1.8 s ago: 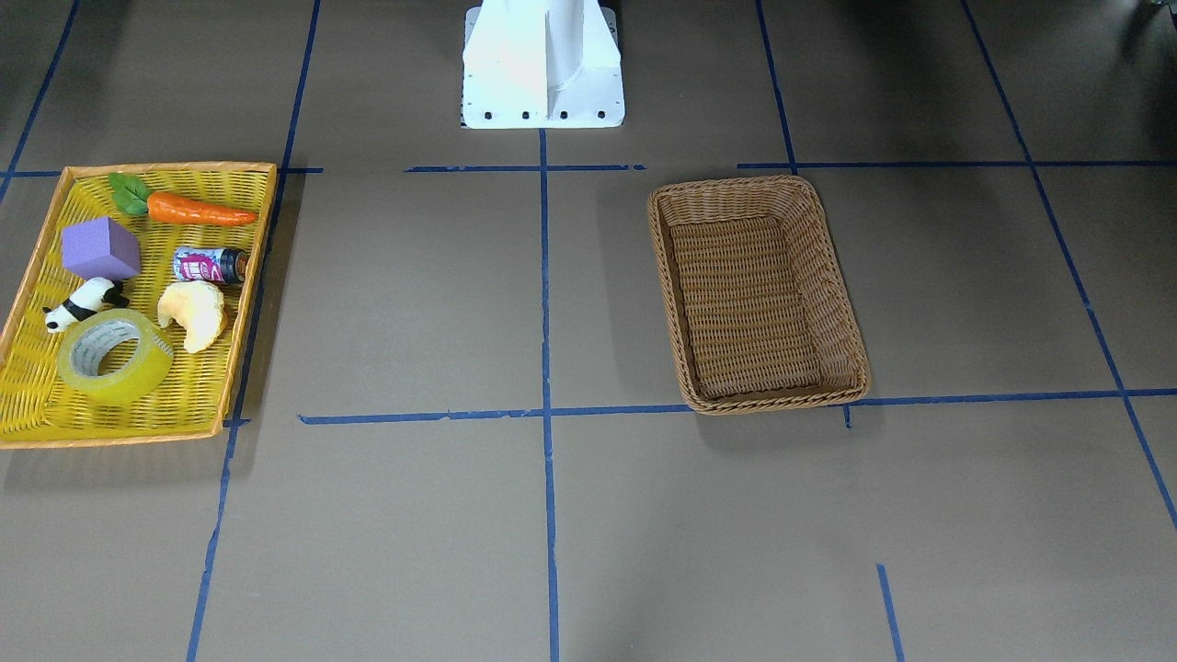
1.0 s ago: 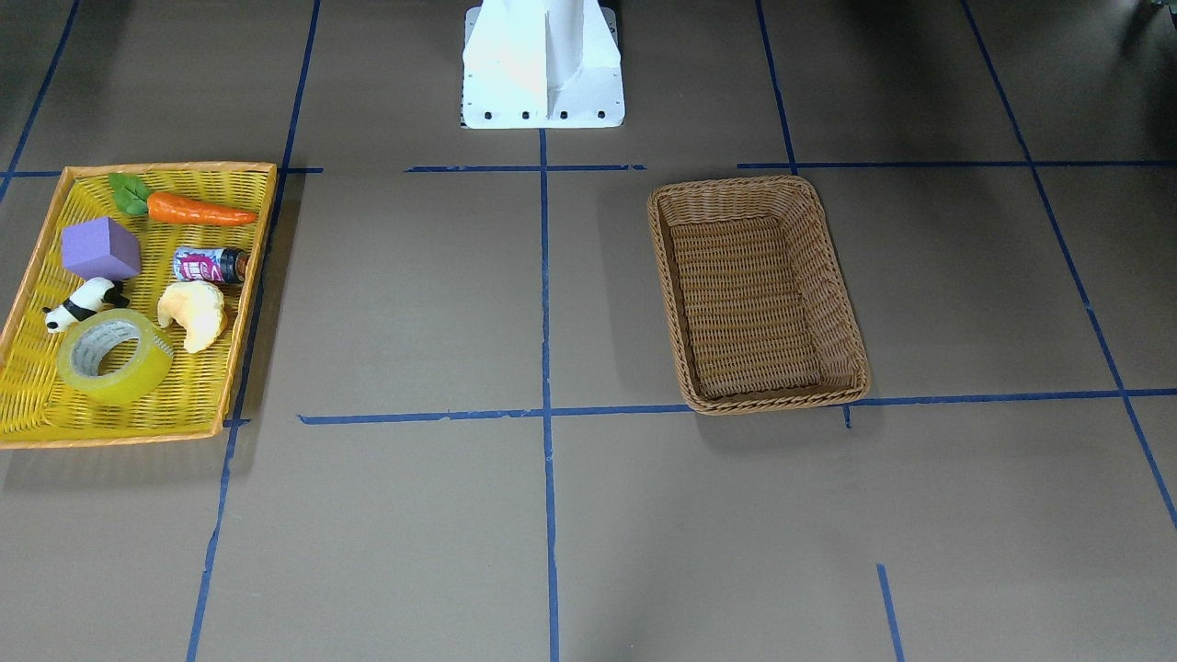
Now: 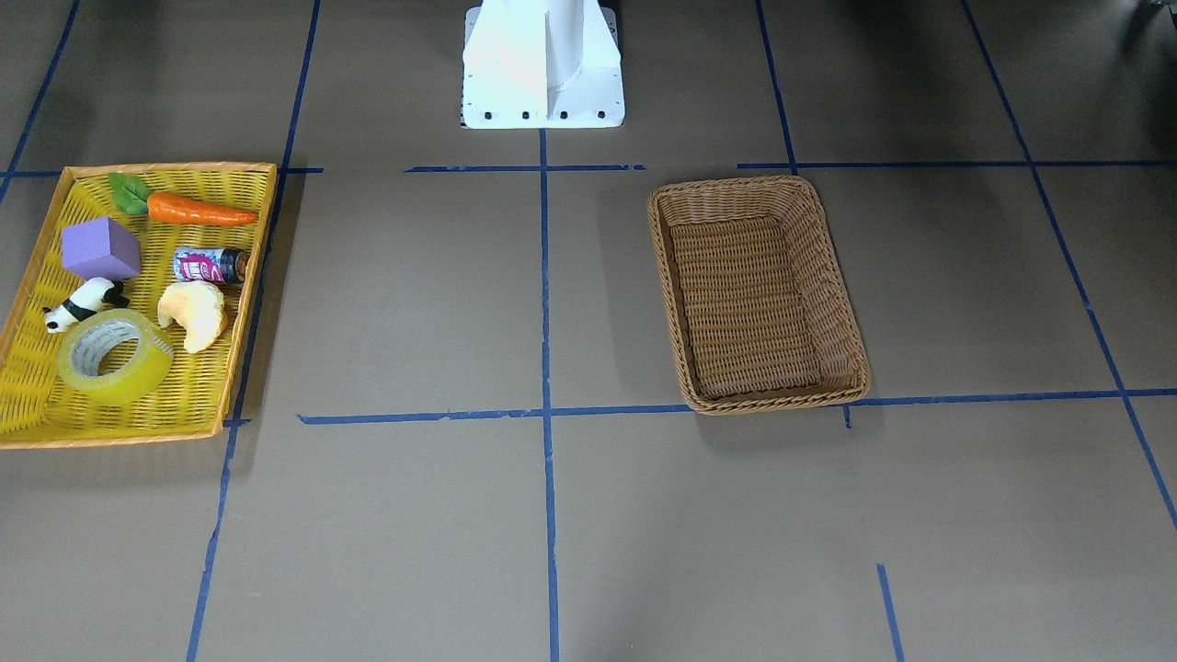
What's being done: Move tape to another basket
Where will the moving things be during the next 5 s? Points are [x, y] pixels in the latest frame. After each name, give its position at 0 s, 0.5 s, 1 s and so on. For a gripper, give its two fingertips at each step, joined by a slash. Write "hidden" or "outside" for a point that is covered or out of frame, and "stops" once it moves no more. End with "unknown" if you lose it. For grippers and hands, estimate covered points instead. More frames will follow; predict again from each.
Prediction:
yellow tape roll: [114, 357] [114, 357] [114, 357] [114, 357] [114, 357] [114, 357] [115, 358] [125, 362] [162, 367] [199, 372] [281, 334]
robot's left gripper: outside outside outside outside outside outside outside outside outside outside outside/[1159, 279]
robot's right gripper: outside outside [43, 334]/outside [85, 351]/[7, 365] [115, 356]/[41, 369] [117, 357]/[44, 369] [106, 362]/[65, 369] [84, 370]/[67, 373] [78, 368]/[61, 372] [151, 382]/[135, 385] [262, 358]/[248, 362]

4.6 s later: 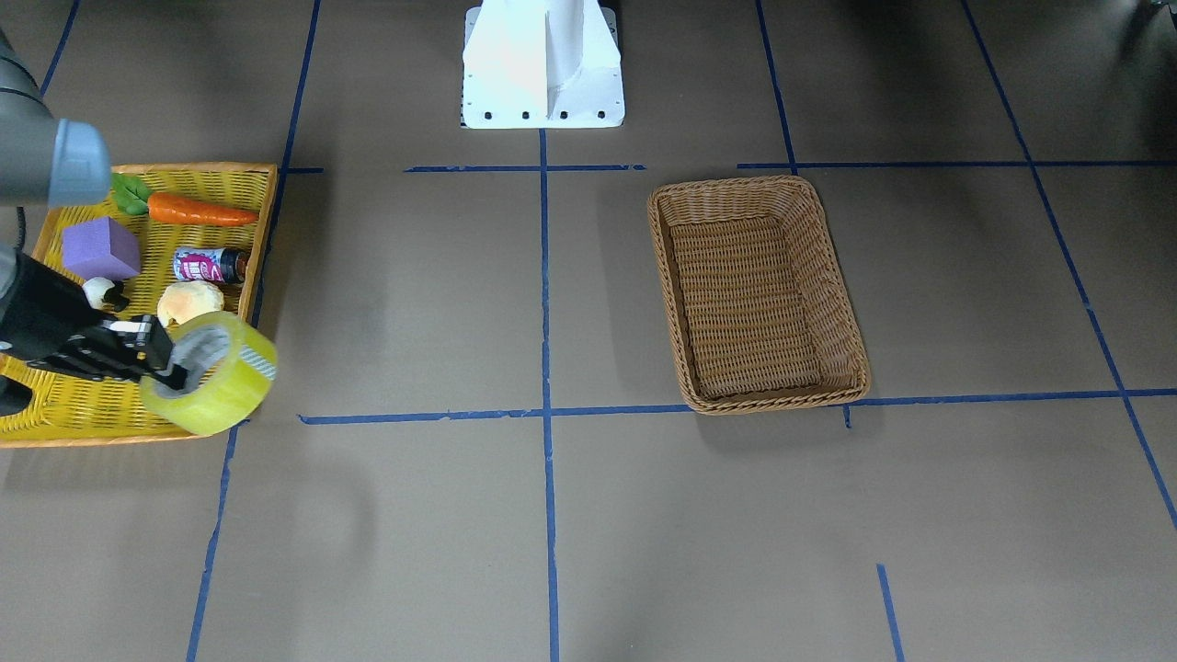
yellow tape roll: [210, 373] [311, 317] [413, 262] [480, 208] [508, 155] [536, 96] [547, 77] [548, 79] [549, 82] [553, 79] [564, 79]
robot's left gripper: outside [1164, 300]/[1112, 290] [950, 311]/[905, 301] [784, 262]/[752, 249] [667, 183]/[654, 165] [633, 144]/[629, 126] [604, 124]/[596, 106] [577, 93]/[566, 74] [554, 76]/[542, 56] [548, 72]/[537, 54] [539, 73]/[536, 70]
robot's right gripper: [185, 380]/[169, 383] [290, 345]/[277, 348] [399, 285]/[389, 289] [473, 223]/[467, 231] [500, 177]/[495, 186] [535, 112]/[530, 122] [539, 103]/[535, 113] [540, 106]/[536, 117] [542, 107]/[538, 117] [546, 105]/[541, 115] [545, 86]/[530, 123]

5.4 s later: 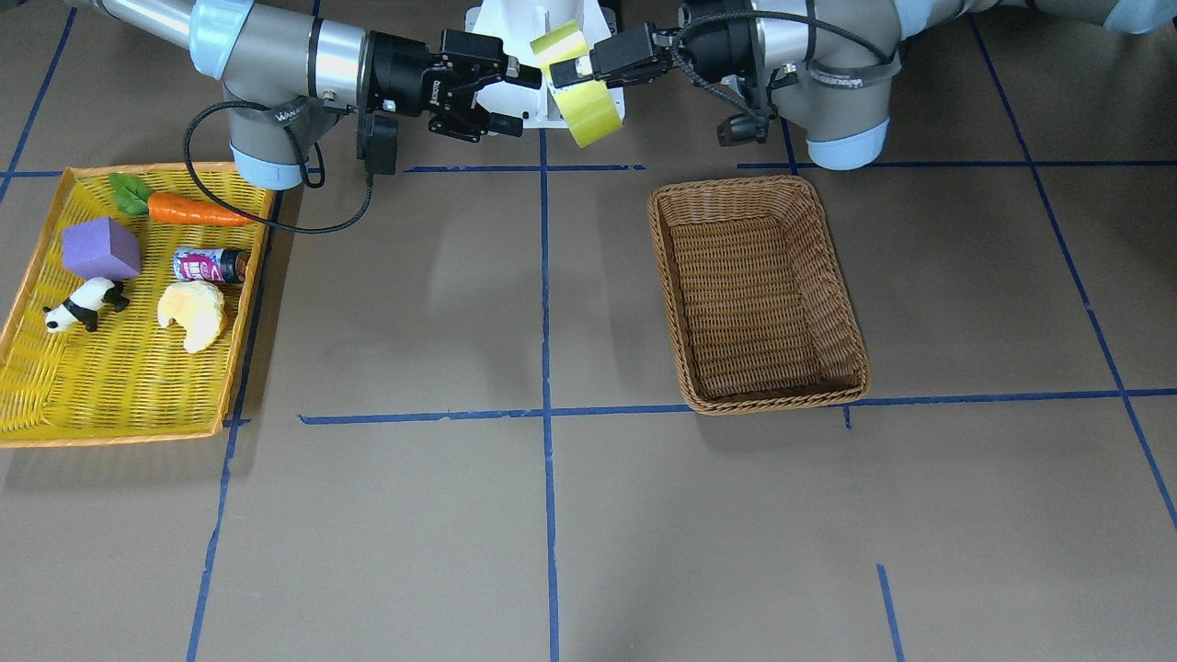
yellow tape roll: [576, 85] [640, 143] [704, 202] [756, 253] [755, 268] [754, 283] stops
robot's left gripper: [556, 80]/[554, 77] [644, 132]/[640, 130] [692, 194]/[685, 195] [724, 263]/[713, 263] [731, 281]/[719, 281] [731, 273]/[719, 273] [768, 271]/[722, 268] [896, 296]/[835, 284] [1081, 310]/[1014, 297] outside/[1162, 301] outside
robot's right gripper: [540, 82]/[522, 127] [514, 123]/[493, 164] [455, 220]/[416, 254] [348, 333]/[284, 359] [211, 384]/[127, 410] [103, 388]/[10, 417] [35, 385]/outside outside outside outside outside

